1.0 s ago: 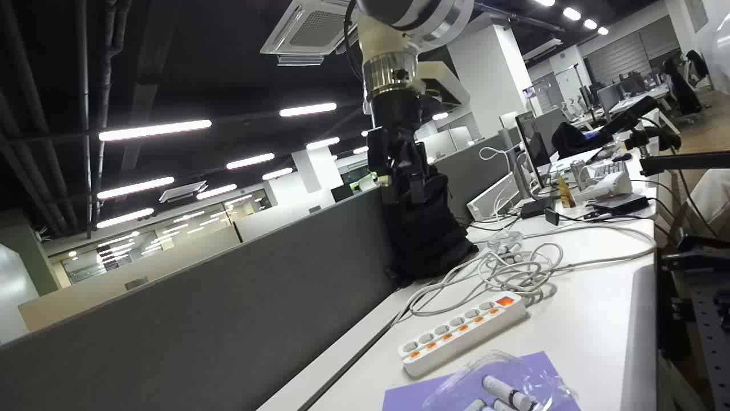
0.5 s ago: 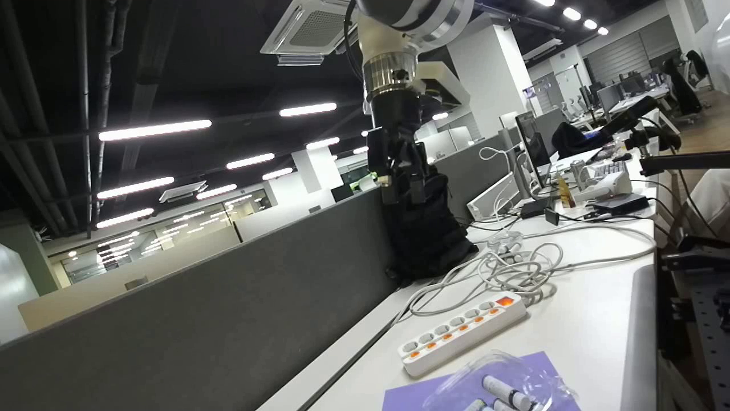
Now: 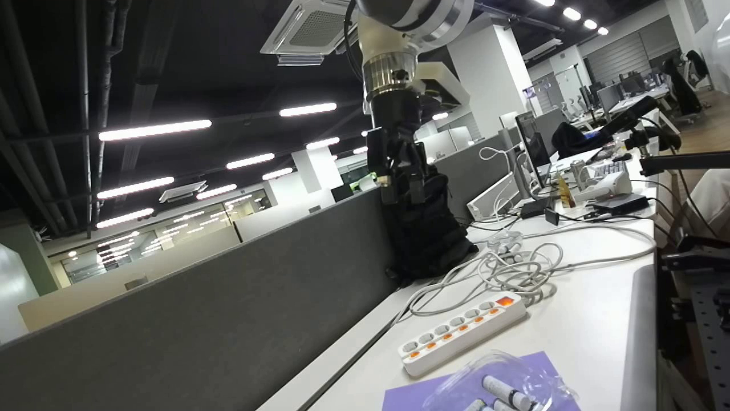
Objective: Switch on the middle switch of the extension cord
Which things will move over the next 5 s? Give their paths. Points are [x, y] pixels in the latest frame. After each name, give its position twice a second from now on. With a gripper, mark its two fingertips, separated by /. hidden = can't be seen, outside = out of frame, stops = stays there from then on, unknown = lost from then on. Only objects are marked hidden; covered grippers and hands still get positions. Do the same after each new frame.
gripper: [415, 202]/[391, 203] [405, 218]/[377, 222] [410, 250]/[389, 258] [421, 274]/[414, 278] [431, 286]/[431, 287] [436, 289]/[436, 290] [438, 294]/[438, 294] [456, 309]/[456, 309] [462, 317]/[462, 317] [456, 325]/[456, 325] [454, 326]/[453, 326]

